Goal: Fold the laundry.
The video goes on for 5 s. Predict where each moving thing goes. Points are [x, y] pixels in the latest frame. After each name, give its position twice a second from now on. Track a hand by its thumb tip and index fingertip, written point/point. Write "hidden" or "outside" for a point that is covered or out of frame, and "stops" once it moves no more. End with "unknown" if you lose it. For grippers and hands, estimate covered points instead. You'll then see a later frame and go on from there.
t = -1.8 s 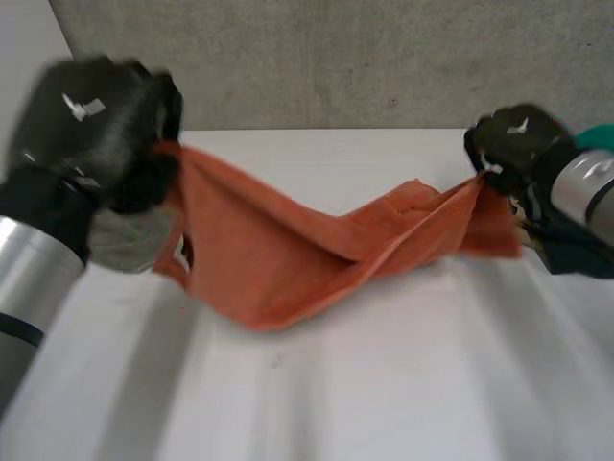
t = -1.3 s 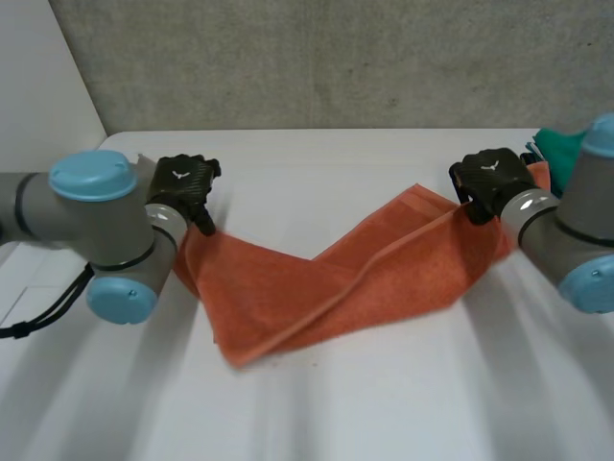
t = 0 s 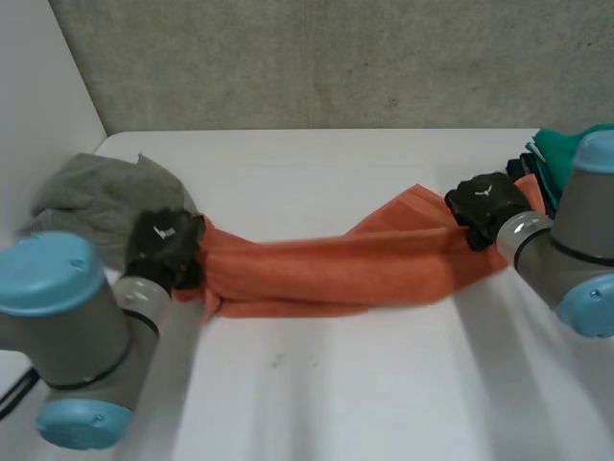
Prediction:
orange towel: [355, 261] [343, 233] [331, 205] [321, 187] [319, 207] [317, 228] [319, 233] [321, 234] [315, 217] [350, 223] [331, 53]
left robot hand: [194, 280]/[201, 251] [182, 258]/[191, 227] [170, 235]/[181, 203] [158, 222]/[171, 190] [144, 250]/[156, 219] [130, 277]/[141, 248] [134, 261]/[145, 235] [142, 235]/[153, 211] [129, 231]/[140, 206] [77, 210]/[94, 181] outside
right robot hand: [477, 244]/[461, 222] [485, 225]/[469, 202] [493, 206]/[476, 183] [499, 199]/[482, 174] [502, 239]/[484, 206] [505, 279]/[486, 239] [498, 299]/[479, 259] [489, 314]/[470, 276] [508, 242]/[492, 214] [603, 161]/[579, 134] outside

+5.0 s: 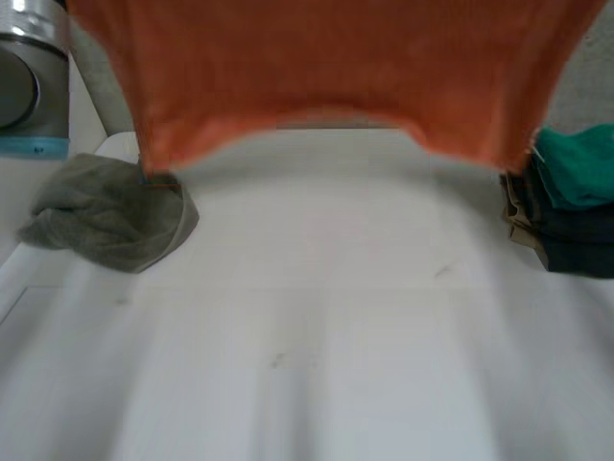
orange towel: [331, 53] [324, 184] [340, 267] [349, 265] [366, 260] [392, 266] [417, 272] [331, 252] [321, 273] [334, 289] [325, 293]
left robot hand: outside [153, 209]/[170, 176] [144, 280]/[176, 245] [183, 231]/[210, 192] [197, 226]/[224, 175] [190, 247]/[222, 180] [183, 268]/[220, 184] [168, 260]/[199, 169] [191, 244]/[226, 154] [218, 250]/[258, 158] [260, 235]/[286, 135]
right robot hand: outside [503, 195]/[489, 173] [557, 269]/[530, 242] [531, 227]/[511, 189] outside outside outside [278, 248]/[249, 213] [345, 287]/[299, 210] [388, 269]/[359, 222] [362, 272]/[326, 191]

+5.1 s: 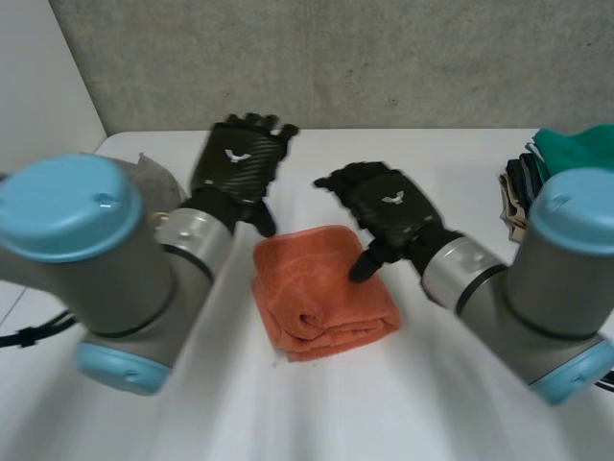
orange towel: [322, 293] [321, 294] [317, 291] [309, 282] [390, 153] [527, 116] [582, 149] stops
left robot hand: [270, 231]/[293, 130] [277, 251]/[297, 157] [289, 260]/[316, 169] [310, 251]/[356, 159] [298, 213]/[349, 113] [290, 202]/[339, 100] [265, 177]/[308, 67] [171, 186]/[205, 93] [91, 209]/[111, 162] [188, 183]/[206, 114] [160, 211]/[178, 158]
right robot hand: [356, 276]/[318, 183] [370, 294]/[330, 211] [370, 304]/[333, 237] [347, 300]/[323, 260] [425, 174]/[410, 139] outside outside [493, 172]/[473, 92] [432, 306]/[380, 230] [459, 297]/[415, 216] [468, 290]/[428, 207]

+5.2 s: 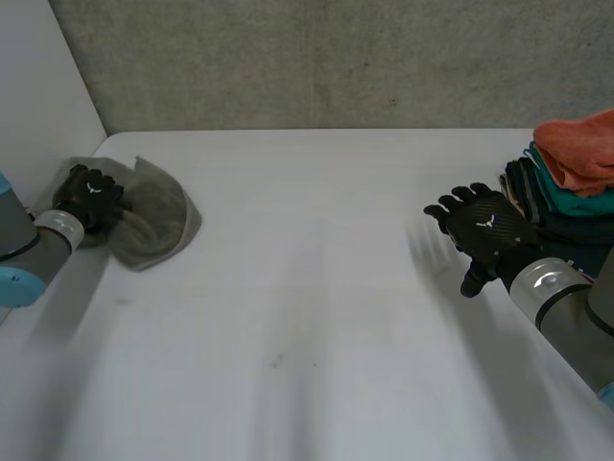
gray towel: [119, 210] [219, 149] [294, 230] [340, 279] [342, 280] [348, 272] [345, 237] [329, 247] [345, 255] [360, 264] [374, 255]
left robot hand: [107, 223]/[121, 195] [230, 108]/[235, 71] [239, 195]/[259, 129] [220, 276]/[256, 209] [240, 294]/[270, 254] [245, 252]/[266, 222] [220, 214]/[236, 182] [216, 189]/[229, 161] [210, 214]/[220, 188] [205, 239]/[212, 215] [208, 200]/[216, 181]
right robot hand: [467, 292]/[427, 209] [471, 290]/[432, 207] [475, 309]/[434, 223] [445, 339]/[398, 247] [408, 344]/[368, 269] [423, 296]/[400, 259] [484, 198]/[466, 159] [476, 296]/[449, 210] [498, 266]/[473, 203] [520, 235]/[496, 196] [513, 197]/[491, 177]

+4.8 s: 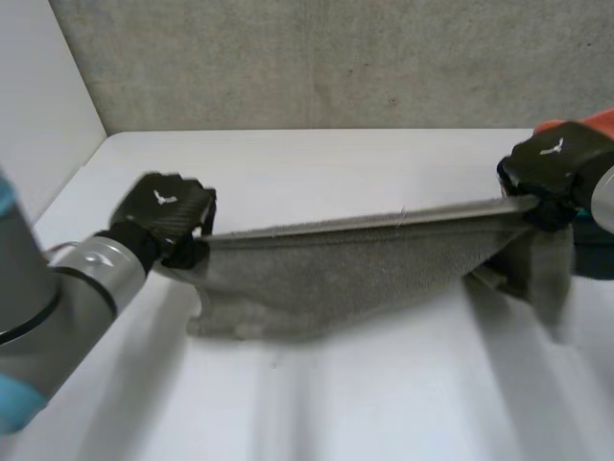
gray towel: [369, 269] [342, 138] [330, 164] [340, 236] [341, 267] [340, 306] [346, 299] [352, 291] [372, 297] [350, 303] [326, 305]
left robot hand: [201, 254]/[207, 231] [157, 128]/[165, 105] [150, 180]/[156, 153] [154, 258]/[160, 232] [135, 286]/[152, 254] [139, 307]/[168, 259] [164, 297]/[196, 235] [189, 287]/[224, 211] [184, 271]/[219, 182] [172, 270]/[207, 175] [192, 283]/[223, 189]
right robot hand: [533, 217]/[510, 192] [507, 117]/[483, 92] [484, 194]/[462, 153] [508, 280]/[490, 244] [554, 289]/[532, 263] [565, 306]/[538, 273] [564, 309]/[541, 280] [563, 313]/[543, 286] [512, 264]/[485, 225] [353, 291]/[320, 250] [287, 332]/[255, 286]

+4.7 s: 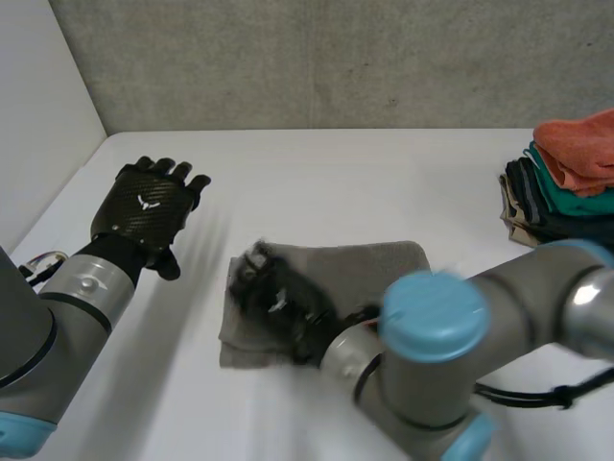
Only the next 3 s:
gray towel: [328, 303] [324, 307] [320, 312] [317, 317] [311, 313] [306, 308] [302, 305]
left robot hand: [172, 275]/[206, 180] [206, 289]/[234, 195] [241, 303]/[263, 210] [275, 318]/[291, 226] [296, 295]/[330, 199] [317, 271]/[369, 173] [329, 257]/[392, 157]
right robot hand: [269, 331]/[237, 295] [300, 332]/[266, 280] [331, 333]/[296, 266] [363, 333]/[325, 252] [351, 331]/[320, 266] [340, 328]/[315, 280] [333, 327]/[312, 289]

